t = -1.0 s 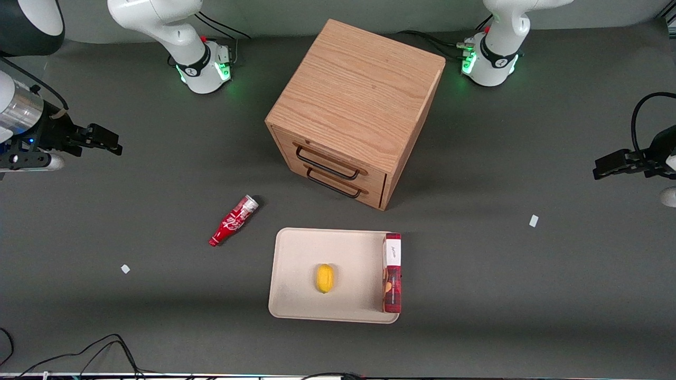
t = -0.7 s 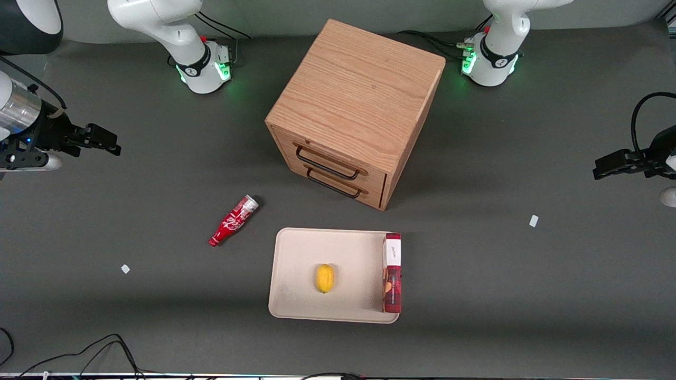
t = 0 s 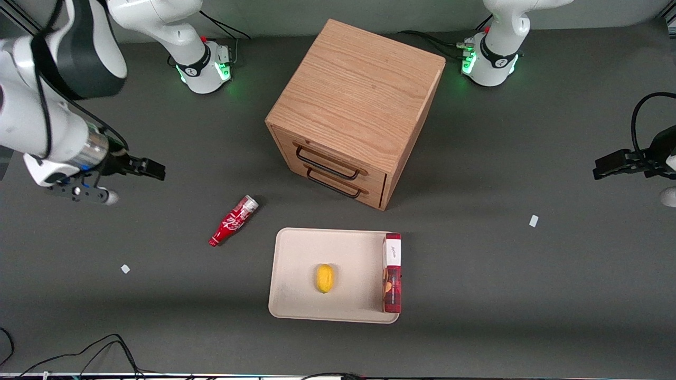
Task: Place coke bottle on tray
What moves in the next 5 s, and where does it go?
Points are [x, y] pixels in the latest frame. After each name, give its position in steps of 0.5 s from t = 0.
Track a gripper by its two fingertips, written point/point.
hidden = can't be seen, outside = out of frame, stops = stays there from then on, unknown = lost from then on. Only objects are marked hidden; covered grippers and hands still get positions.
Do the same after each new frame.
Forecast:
red coke bottle: [235, 220] [235, 220] [235, 220] [235, 220] [235, 220] [227, 222] [215, 221] [234, 233] [266, 257] [288, 271] [293, 271]
gripper: [128, 171]/[162, 176] [192, 200]/[219, 214] [217, 208]/[239, 224] [221, 211]/[241, 226] [228, 217]/[241, 226] [222, 221]/[235, 229] [197, 219]/[215, 225] [236, 236]/[257, 236] [268, 270]/[286, 268] [280, 274]/[296, 272] [275, 277]/[303, 273]

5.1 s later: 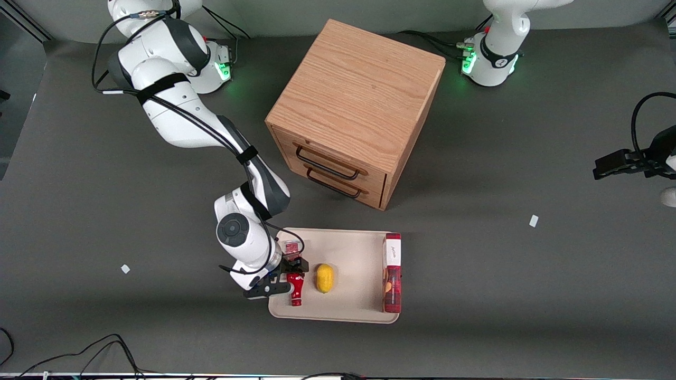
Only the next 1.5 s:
gripper: [275, 278]/[303, 274] [264, 280]/[294, 275] [198, 250]/[233, 245] [115, 181]/[148, 181]

